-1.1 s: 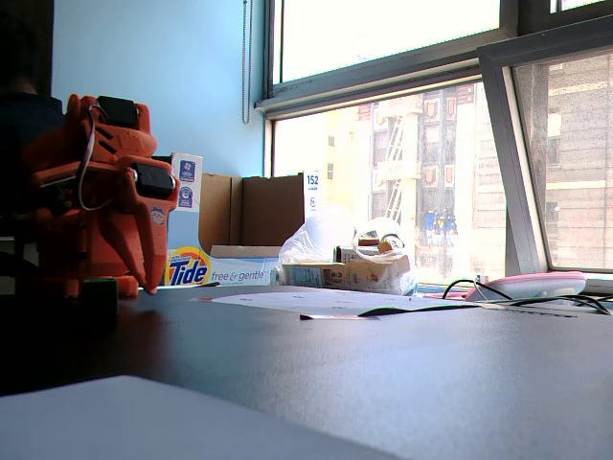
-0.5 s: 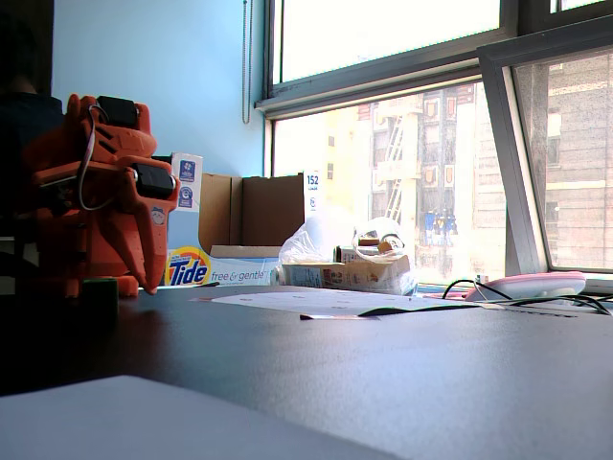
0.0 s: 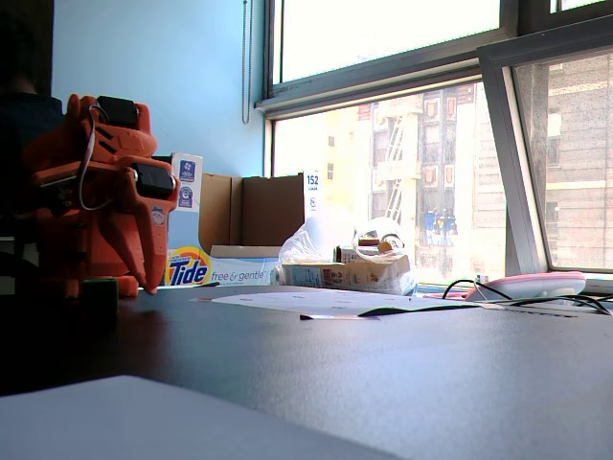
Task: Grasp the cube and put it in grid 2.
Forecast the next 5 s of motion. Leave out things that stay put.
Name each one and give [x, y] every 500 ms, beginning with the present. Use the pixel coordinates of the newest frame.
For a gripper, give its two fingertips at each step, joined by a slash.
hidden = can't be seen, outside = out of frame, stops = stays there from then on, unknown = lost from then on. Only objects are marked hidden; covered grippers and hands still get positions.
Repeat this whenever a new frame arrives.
green cube: [100, 298] [100, 298] [100, 298] [100, 298] [105, 298] [131, 300] [157, 302] [172, 303] [172, 303] [164, 302] [156, 295]
orange robot gripper: [148, 291]/[153, 292] [148, 291]/[153, 292] [148, 274]/[159, 262] [119, 254]/[141, 230] [89, 270]/[98, 254] [97, 276]/[112, 262] [106, 281]/[126, 270] [121, 279]/[153, 265] [146, 278]/[193, 265] [159, 292]/[198, 292] [162, 288]/[183, 298]

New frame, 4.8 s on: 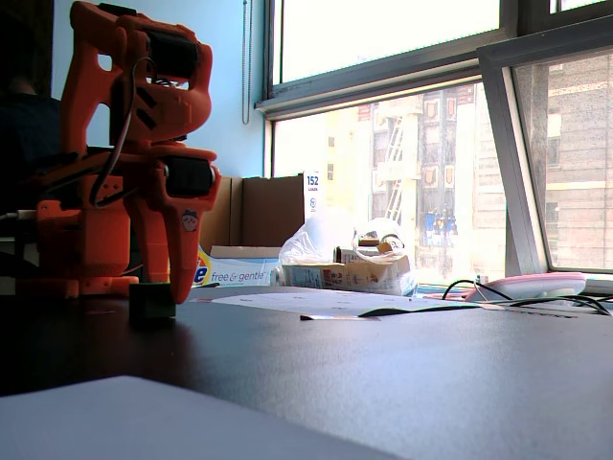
green cube: [152, 301] [162, 287] [225, 247] [337, 214] [372, 258] [373, 288] [379, 291] stops
orange robot gripper: [159, 294]/[179, 303] [167, 280]/[189, 290] [223, 240]/[251, 249] [323, 211]/[359, 217] [358, 258]/[391, 261] [360, 287]/[392, 292] [363, 287]/[407, 293] [313, 270]/[364, 274] [203, 231]/[226, 229] [131, 248]/[136, 244] [144, 276]/[149, 273]

